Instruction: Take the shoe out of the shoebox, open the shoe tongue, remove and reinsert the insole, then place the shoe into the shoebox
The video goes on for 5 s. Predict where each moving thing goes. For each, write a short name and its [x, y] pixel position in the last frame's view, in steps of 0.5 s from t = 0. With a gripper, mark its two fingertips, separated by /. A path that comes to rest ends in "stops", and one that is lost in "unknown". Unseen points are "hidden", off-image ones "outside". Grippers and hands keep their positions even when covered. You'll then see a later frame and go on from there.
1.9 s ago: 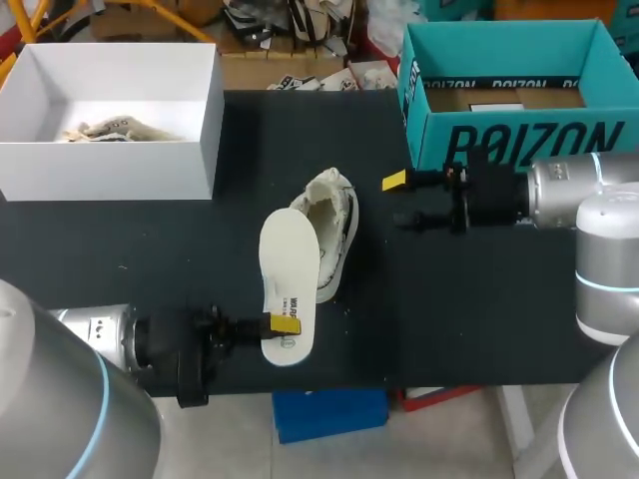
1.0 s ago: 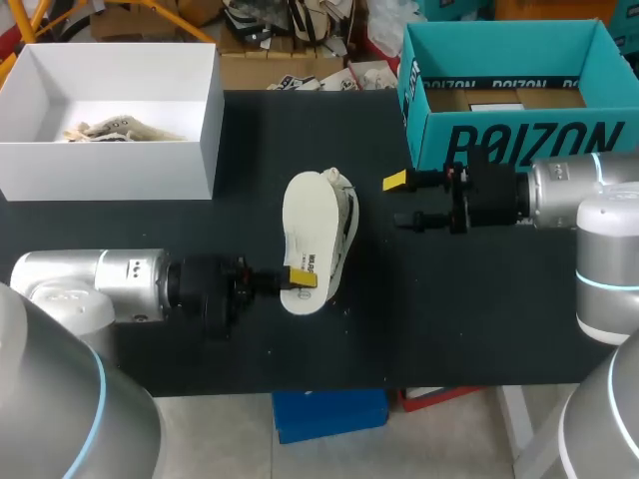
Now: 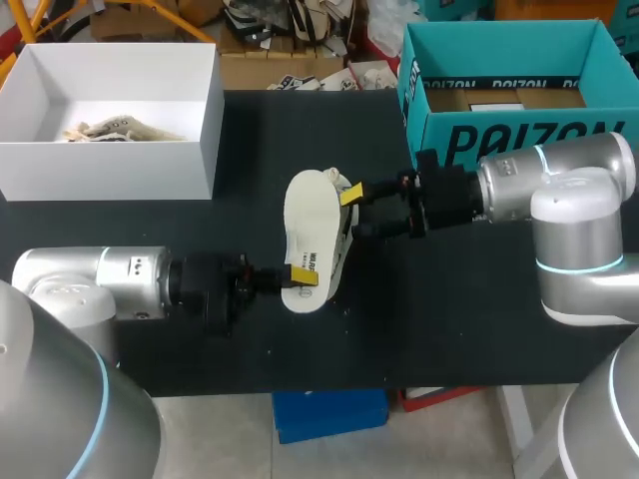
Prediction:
robot's left gripper: [316, 281]/[316, 283] [316, 281]/[316, 283] [317, 280]/[317, 283] [317, 272]/[311, 289] [301, 268]/[271, 294] [309, 257]/[262, 273] [320, 255]/[262, 261] [332, 261]/[274, 267] [332, 266]/[273, 267] [339, 254]/[281, 254] [337, 212]/[280, 212]
robot's right gripper: [340, 202]/[349, 231] [326, 208]/[334, 231] [317, 221]/[319, 226] stops

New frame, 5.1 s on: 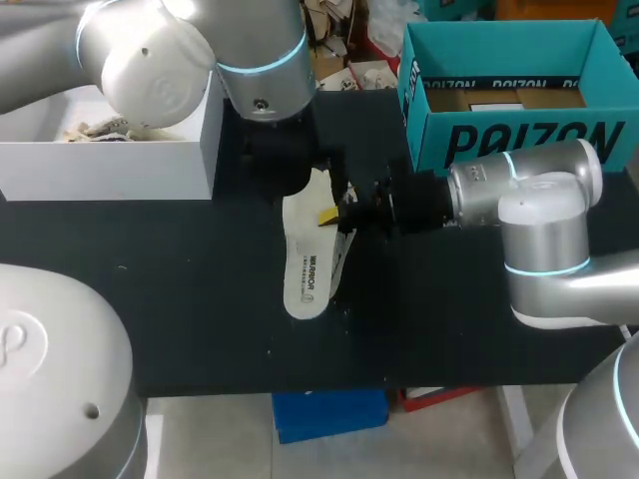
robot's left gripper: [337, 203]/[281, 204] [341, 175]/[287, 175] [340, 164]/[287, 165] [342, 190]/[288, 191] [333, 233]/[276, 234] [324, 266]/[264, 267] [320, 250]/[264, 261] [288, 243]/[245, 263] [278, 254]/[256, 282] [269, 258]/[268, 286] [278, 240]/[278, 264]

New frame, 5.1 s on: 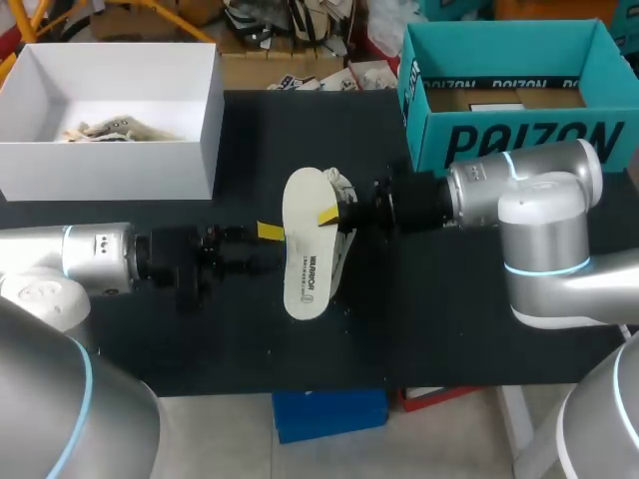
white insole: [310, 242] [310, 242] [310, 242] [308, 247] [284, 278] [264, 311] [251, 330] [260, 304] [275, 291] [289, 279] [301, 267]
robot's left gripper: [282, 237]/[282, 261] [301, 237]/[300, 247] [314, 237]/[314, 241] [315, 240]/[315, 242] [292, 270]/[291, 272] [264, 312]/[263, 314] [259, 328]/[258, 330] [269, 303]/[267, 305] [284, 294]/[281, 296] [296, 277]/[294, 278] [309, 266]/[306, 268]
robot's right gripper: [316, 222]/[316, 223] [316, 222]/[316, 223] [316, 222]/[316, 223] [318, 216]/[321, 222] [342, 199]/[358, 232] [374, 218]/[394, 255] [391, 226]/[412, 264] stops

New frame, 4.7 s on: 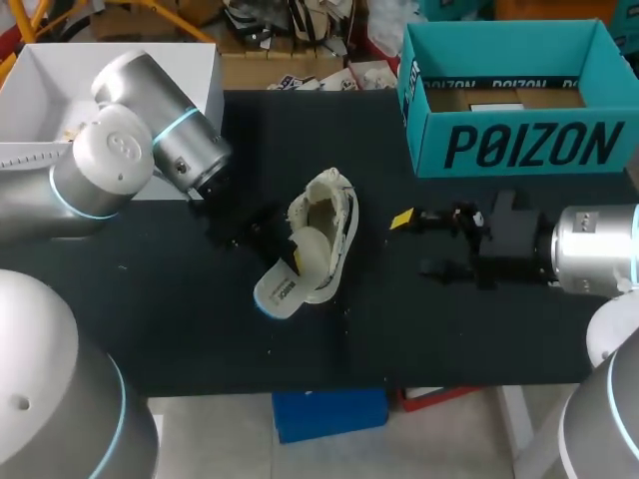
white insole: [295, 273] [305, 262] [310, 250] [309, 253] [308, 255] [312, 253] [318, 247] [321, 243] stops
robot's left gripper: [302, 273]/[299, 275] [312, 262]/[309, 263] [316, 250]/[314, 251] [326, 243]/[313, 253] [329, 247]/[296, 269] [311, 272]/[303, 276] [316, 266]/[313, 268] [322, 259]/[319, 261] [324, 251]/[321, 253] [335, 247]/[311, 264] [326, 259]/[305, 272]

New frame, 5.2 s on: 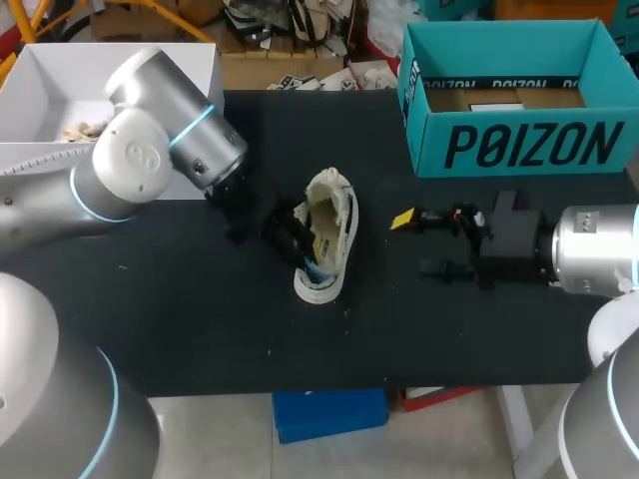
robot's left gripper: [321, 262]/[311, 268] [318, 262]/[315, 263] [324, 259]/[321, 261] [335, 243]/[302, 259] [309, 260]/[301, 261] [306, 268]/[306, 268] [314, 272]/[314, 272] [316, 262]/[316, 262] [317, 269]/[317, 269] [319, 273]/[319, 273] [327, 275]/[327, 275]

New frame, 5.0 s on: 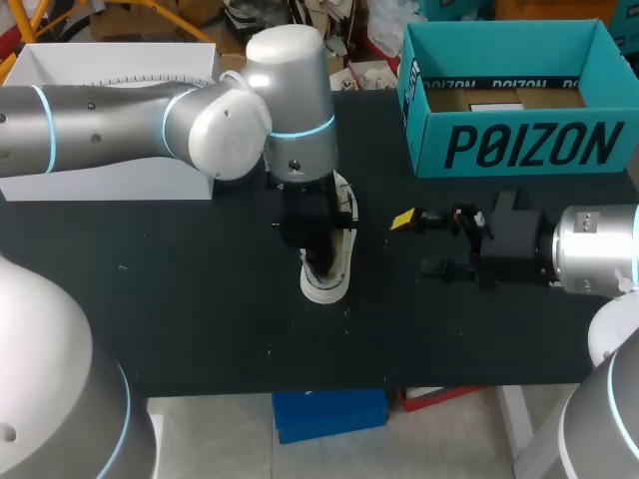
robot's left gripper: [327, 275]/[327, 275] [316, 247]/[316, 247] [296, 197]/[296, 197] [305, 175]/[305, 175] [321, 186]/[321, 186] [317, 225]/[317, 225] [300, 194]/[300, 194] [309, 199]/[308, 200] [295, 212]/[274, 215] [299, 220]/[278, 222] [305, 231]/[286, 233]

